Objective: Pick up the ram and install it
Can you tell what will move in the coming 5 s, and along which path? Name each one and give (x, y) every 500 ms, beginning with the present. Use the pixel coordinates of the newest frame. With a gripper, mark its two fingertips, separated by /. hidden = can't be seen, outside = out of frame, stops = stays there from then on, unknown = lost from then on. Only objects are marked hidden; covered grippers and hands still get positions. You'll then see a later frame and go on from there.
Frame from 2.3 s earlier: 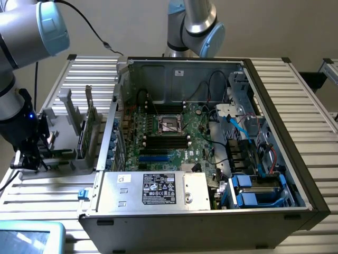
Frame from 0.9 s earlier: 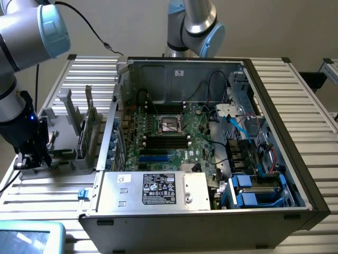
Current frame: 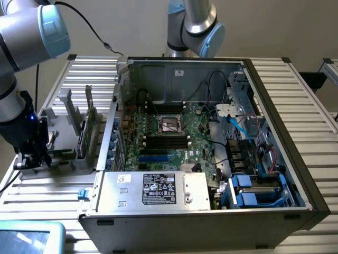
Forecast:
green RAM stick: (46, 166) (46, 166) (47, 165) (47, 165) (47, 165) (46, 164) (45, 162) (42, 157) (39, 152) (34, 145) (29, 137)
black robot gripper: (50, 166)/(51, 164) (50, 166)/(51, 163) (50, 165)/(51, 163) (50, 165)/(51, 162) (50, 165)/(51, 162) (49, 164)/(50, 162) (47, 162)/(48, 159) (44, 157)/(45, 155) (40, 151)/(41, 148) (35, 144)/(36, 142) (30, 137)/(31, 134)

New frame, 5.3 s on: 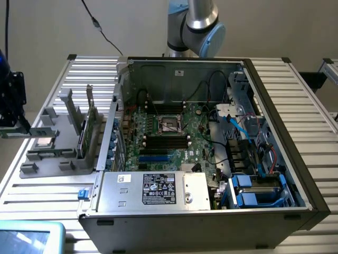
green RAM stick: (27, 133) (24, 125) (18, 116) (10, 107) (4, 96) (0, 83) (0, 72) (0, 63) (0, 58) stops
black robot gripper: (27, 132)/(29, 130) (22, 124)/(23, 121) (16, 115)/(17, 113) (9, 107)/(10, 104) (4, 101)/(5, 98) outside outside outside outside outside outside

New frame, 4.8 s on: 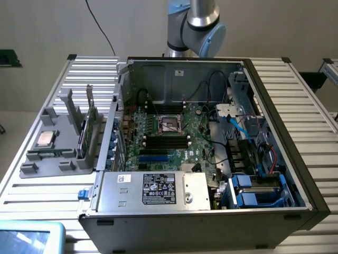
green RAM stick: (0, 58) (1, 58) (7, 58) (17, 59) (29, 59) (41, 59) (53, 60) (66, 60) (78, 63) (90, 66) (103, 69)
black robot gripper: outside (0, 57)/(1, 54) (6, 57)/(7, 54) (16, 57)/(17, 54) (28, 57)/(29, 54) (40, 57)/(41, 54) (52, 57)/(53, 55) (64, 58)/(66, 56) (77, 61)/(78, 58) (90, 64)/(91, 61) (103, 67)/(103, 65)

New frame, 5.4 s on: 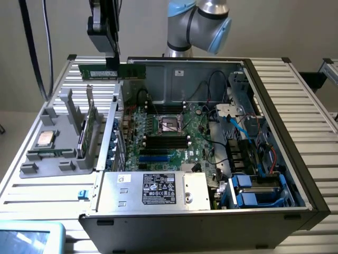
green RAM stick: (112, 72) (124, 75) (136, 79) (147, 81) (157, 83) (166, 84) (172, 86) (172, 88) (172, 89) (170, 91) (168, 94)
black robot gripper: (112, 70)/(113, 68) (124, 74)/(125, 71) (136, 77)/(136, 75) (147, 80)/(147, 77) (158, 81)/(158, 79) (167, 83)/(167, 80) (173, 85)/(173, 82) (174, 87)/(174, 84) (173, 88)/(173, 86) (172, 90)/(172, 88) (170, 93)/(170, 90)

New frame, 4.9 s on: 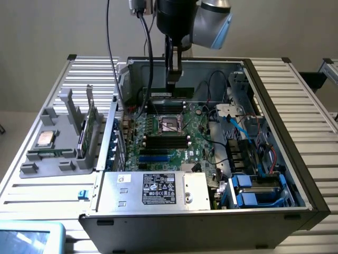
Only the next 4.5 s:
green RAM stick: (168, 93) (167, 96) (166, 99) (166, 102) (166, 105) (166, 106) (166, 108) stops
black robot gripper: (170, 92)/(170, 89) (168, 95)/(168, 93) (167, 98)/(167, 96) (167, 101)/(167, 98) (167, 104)/(167, 101) (167, 105)/(167, 103) (167, 107)/(167, 104) stops

